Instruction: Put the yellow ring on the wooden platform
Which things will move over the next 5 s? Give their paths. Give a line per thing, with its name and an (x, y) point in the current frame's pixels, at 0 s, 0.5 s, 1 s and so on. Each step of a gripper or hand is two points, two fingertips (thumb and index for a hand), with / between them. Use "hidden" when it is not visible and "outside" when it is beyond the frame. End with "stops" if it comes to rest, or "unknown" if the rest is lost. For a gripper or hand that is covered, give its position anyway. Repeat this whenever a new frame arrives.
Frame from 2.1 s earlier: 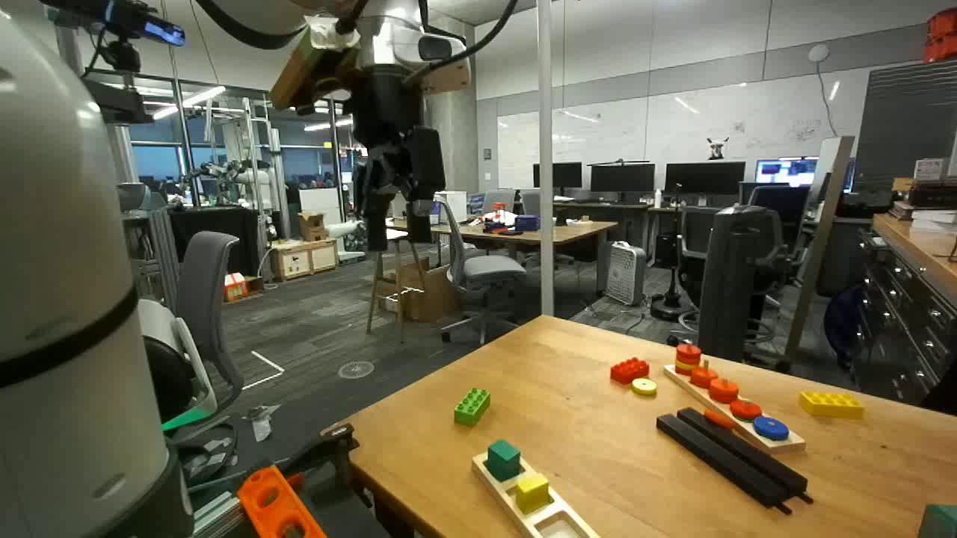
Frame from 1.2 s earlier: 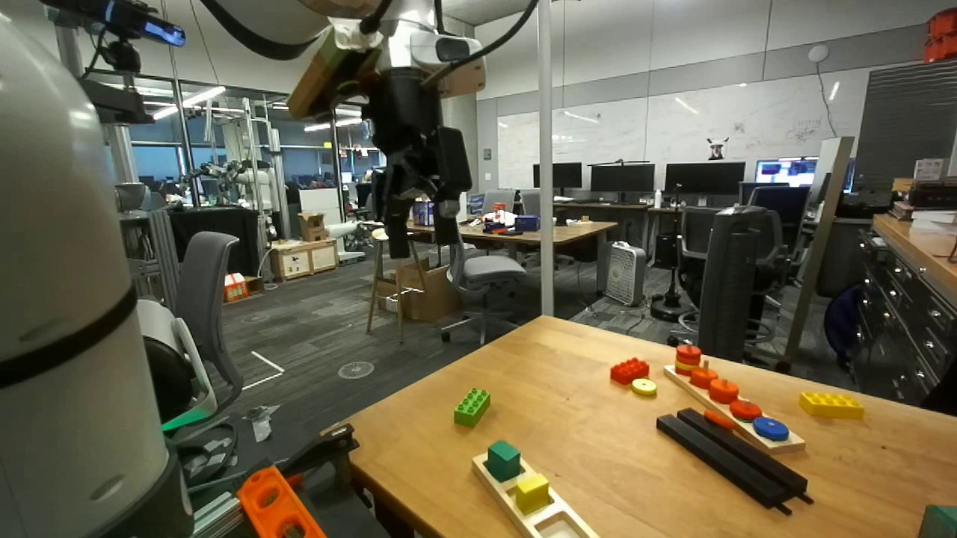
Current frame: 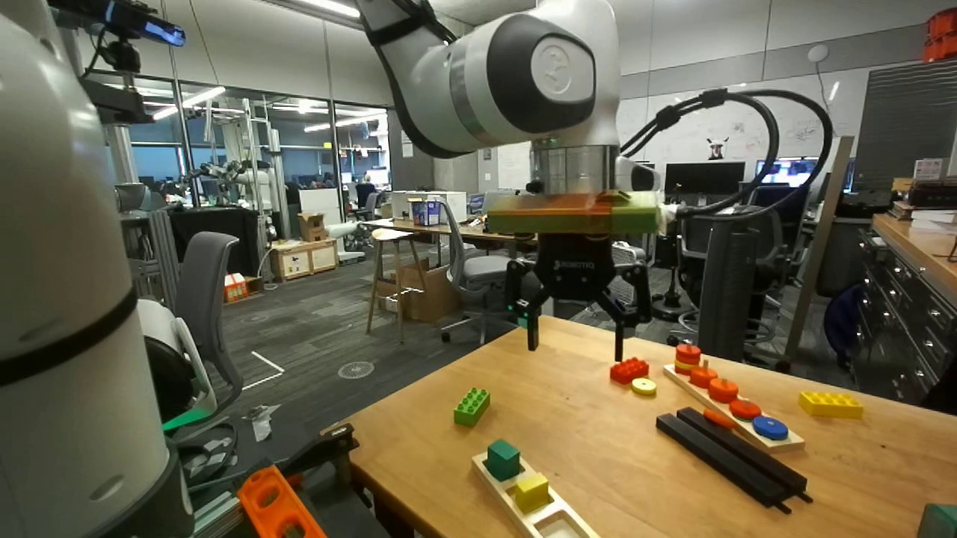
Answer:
gripper: (616, 357)/(537, 349) (628, 359)/(557, 353) (671, 388)/(607, 384) (667, 392)/(608, 393) (659, 389)/(603, 394) (663, 399)/(610, 403) (667, 397)/(617, 401) (666, 390)/(618, 395) (665, 387)/(617, 392) (664, 389)/(617, 393) (662, 389)/(625, 393)

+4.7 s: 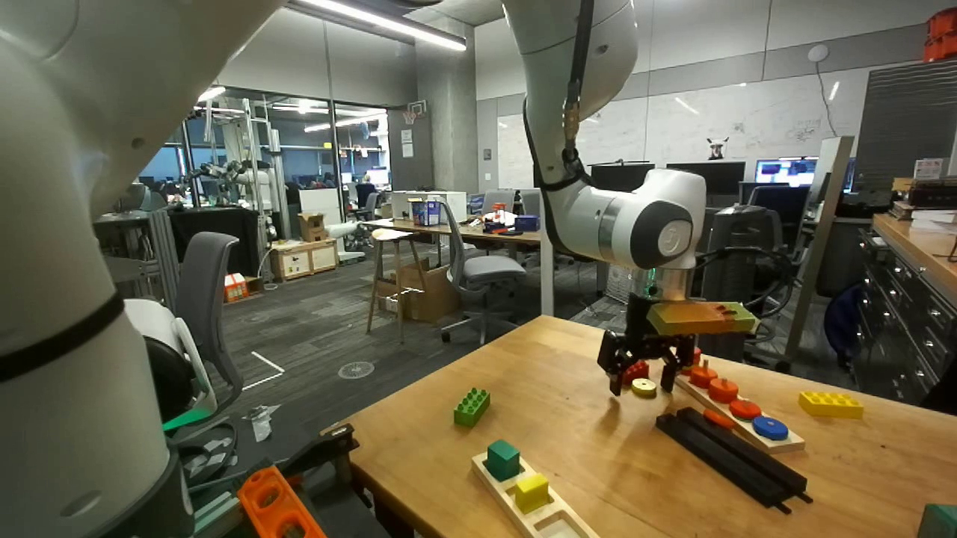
yellow ring: (643, 386) (643, 378) (644, 371) (645, 362) (659, 330) (688, 335) (705, 344) (716, 349) (707, 350) (709, 353) (718, 357)
gripper: (664, 389)/(617, 393) (660, 389)/(635, 392) (658, 389)/(637, 391) (656, 365)/(634, 367) (673, 333)/(649, 336) (703, 337)/(677, 341) (722, 346)/(693, 350) (735, 354)/(705, 355) (723, 355)/(694, 354) (724, 359)/(696, 357) (735, 364)/(706, 361)

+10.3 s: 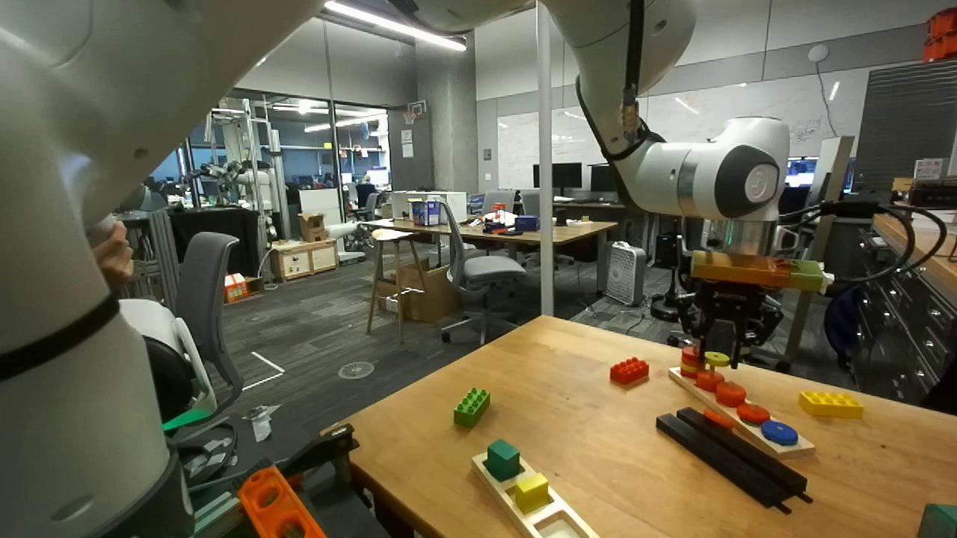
human hand: (118, 223)/(126, 236) (112, 221)/(120, 237) (107, 220)/(114, 238) (104, 222)/(111, 238) (101, 225)/(108, 238) (97, 226)/(103, 239) (93, 227)/(98, 240) outside outside outside outside

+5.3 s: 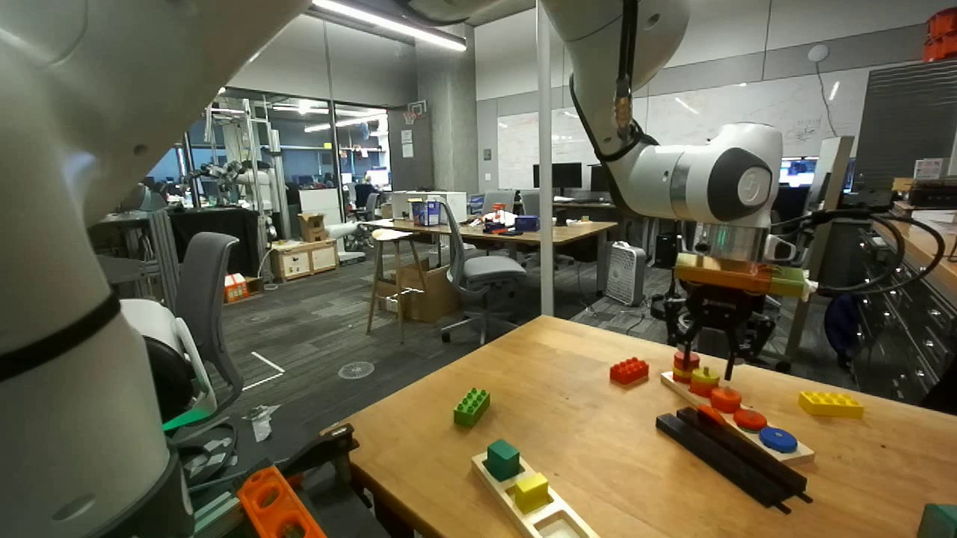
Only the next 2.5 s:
gripper: (727, 378)/(689, 369) (745, 372)/(679, 357) (735, 274)/(668, 277) (718, 190)/(646, 207) (658, 132)/(575, 150) (566, 77)/(474, 85)

